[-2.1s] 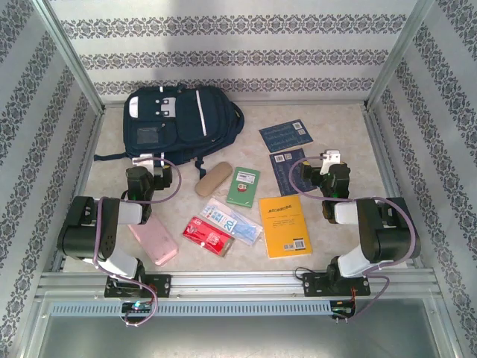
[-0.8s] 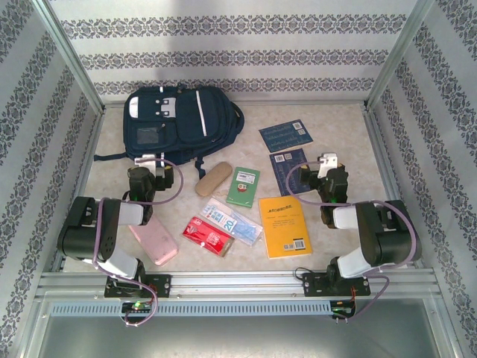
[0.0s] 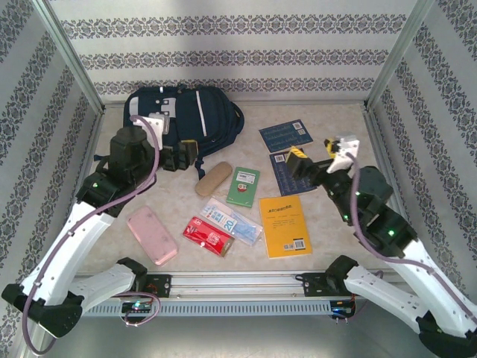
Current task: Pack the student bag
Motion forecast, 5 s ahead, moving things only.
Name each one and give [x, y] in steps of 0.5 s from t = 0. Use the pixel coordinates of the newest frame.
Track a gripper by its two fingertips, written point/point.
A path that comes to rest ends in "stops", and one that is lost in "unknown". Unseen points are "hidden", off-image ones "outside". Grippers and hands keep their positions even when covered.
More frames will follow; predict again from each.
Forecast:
navy blue backpack: [182, 125] [182, 125] [182, 125] [182, 125] [182, 125] [183, 125] [183, 125] [186, 126] [186, 125] [199, 119] [204, 134]
robot's left gripper: [164, 138]/[193, 143] [174, 177]/[201, 173] [184, 198]/[209, 192] [169, 193]/[191, 182] [189, 130]/[206, 120] [200, 124]/[210, 116] [207, 115]/[214, 108] [213, 116]/[214, 115] [208, 105]/[208, 105] [202, 87]/[203, 87] [215, 113]/[215, 113]
robot's right gripper: [293, 148]/[324, 142] [280, 178]/[307, 179] [266, 196]/[290, 194] [245, 192]/[267, 191] [248, 173]/[267, 175] [250, 173]/[268, 175] [248, 176]/[264, 177] [247, 178]/[263, 178] [255, 173]/[271, 173] [250, 179]/[265, 173] [230, 185]/[239, 179]

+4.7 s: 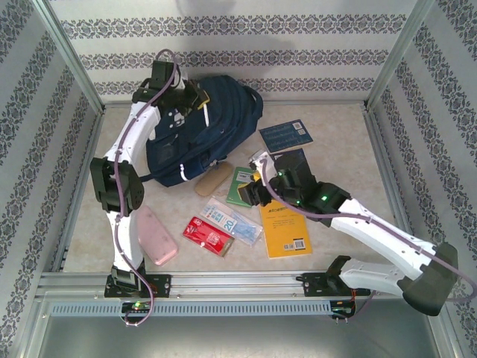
navy blue backpack: [202, 130] [205, 137] [206, 142] [205, 144] [205, 144] [205, 144] [207, 147] [206, 148] [205, 149] stops
robot's left gripper: [207, 100]/[207, 99] [218, 113]/[218, 113] [219, 112]/[219, 112] [219, 115]/[219, 115] [220, 116]/[220, 115] [220, 115]/[220, 115] [219, 115]/[220, 115] [219, 116]/[219, 116] [218, 117]/[218, 117] stops
robot's right gripper: [240, 188]/[251, 178] [226, 187]/[235, 182] [221, 199]/[227, 191] [222, 190]/[230, 182] [218, 187]/[226, 180] [220, 181]/[222, 179] [228, 180]/[229, 179] [225, 183]/[228, 181] [240, 173]/[243, 173] [226, 195]/[236, 188] [221, 192]/[231, 186]

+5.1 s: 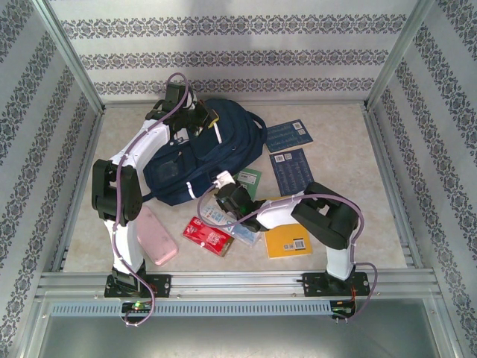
navy blue backpack: [203, 151] [203, 151] [201, 152] [200, 154] [196, 154] [192, 155] [194, 154] [196, 153] [198, 152] stops
robot's left gripper: [216, 119]/[217, 119] [216, 119]/[216, 119] [216, 119]/[216, 118] [210, 122]/[218, 112] [189, 175]/[198, 159] [179, 188]/[186, 170] [176, 192]/[182, 172] [172, 194]/[176, 176] [170, 179]/[170, 178] [170, 175]/[170, 174] [167, 173]/[167, 173]
robot's right gripper: [221, 190]/[231, 185] [227, 186]/[230, 184] [237, 183]/[238, 182] [233, 179]/[233, 179] [219, 188]/[219, 188] [213, 191]/[213, 191] [211, 193]/[211, 194] [208, 195]/[208, 195] [207, 196]/[207, 196] [212, 195]/[212, 195] [223, 191]/[223, 191]

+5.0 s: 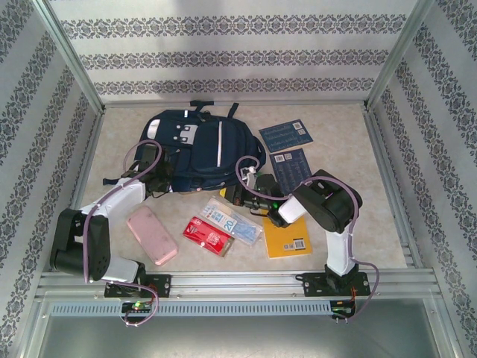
navy blue backpack: [199, 150] [197, 148] [207, 143] [219, 139] [224, 144] stops
dark teal-blue booklet: [285, 136] [285, 136] [287, 136] [294, 135] stops
robot's left gripper: [167, 173]/[167, 173] [164, 169]/[165, 168] [166, 167]/[166, 167] [180, 142]/[181, 140] [183, 155]/[185, 151] stops
robot's right gripper: [223, 191]/[223, 191] [237, 184]/[238, 184] [254, 171]/[254, 171] [255, 166]/[255, 166] [253, 191]/[258, 193] [247, 182]/[257, 178] [232, 191]/[243, 184] [232, 194]/[239, 184] [238, 190]/[242, 182] [240, 193]/[244, 185] [243, 188]/[243, 187]

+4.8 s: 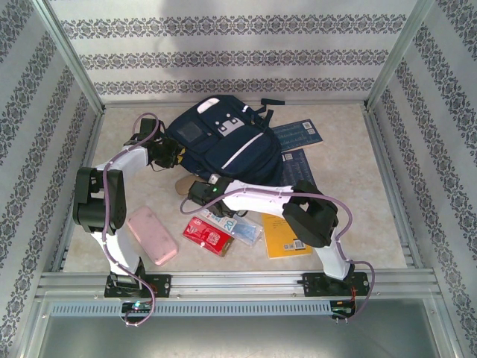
tan glasses case: [197, 181] [197, 181] [197, 181] [195, 181] [190, 180] [185, 180] [184, 180] stops
robot's left gripper: [181, 156]/[183, 152] [181, 156]/[182, 152] [181, 158]/[182, 153] [181, 153]/[184, 145] [231, 130]/[243, 126] [237, 154]/[247, 152] [243, 157]/[244, 157] [242, 154]/[243, 154] [242, 155]/[242, 155] [242, 154]/[243, 154] [239, 151]/[240, 151]
robot's right gripper: [243, 190]/[244, 189] [251, 183]/[252, 182] [261, 186]/[262, 186] [271, 181]/[271, 181] [259, 183]/[259, 183] [254, 185]/[255, 185] [256, 184]/[257, 184] [259, 184]/[259, 184] [251, 187]/[253, 188] [246, 186]/[250, 186] [251, 185]/[251, 185]

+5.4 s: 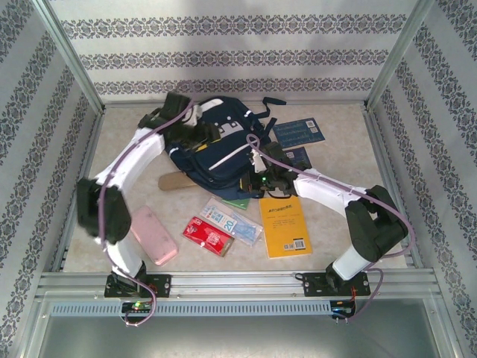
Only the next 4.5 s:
navy blue backpack: [219, 147] [214, 148] [211, 148] [210, 148] [209, 147] [207, 147] [205, 146] [205, 144] [208, 140] [217, 136]
tan glasses case: [181, 180] [176, 180] [172, 180] [170, 180] [169, 181] [166, 182] [163, 183] stops
robot's left gripper: [209, 144]/[219, 139] [194, 181]/[201, 167] [194, 184]/[199, 169] [191, 202]/[196, 187] [198, 191]/[198, 189] [188, 184]/[188, 183] [184, 181]/[184, 180] [184, 175]/[184, 174] [188, 166]/[188, 165] [207, 168]/[207, 167]
robot's right gripper: [242, 185]/[243, 185] [220, 184]/[220, 184] [218, 185]/[218, 185] [216, 185]/[216, 185] [214, 188]/[214, 188] [222, 188]/[222, 188] [240, 178]/[240, 178] [259, 162]/[260, 162] [266, 147]/[266, 147] [273, 141]/[284, 142]

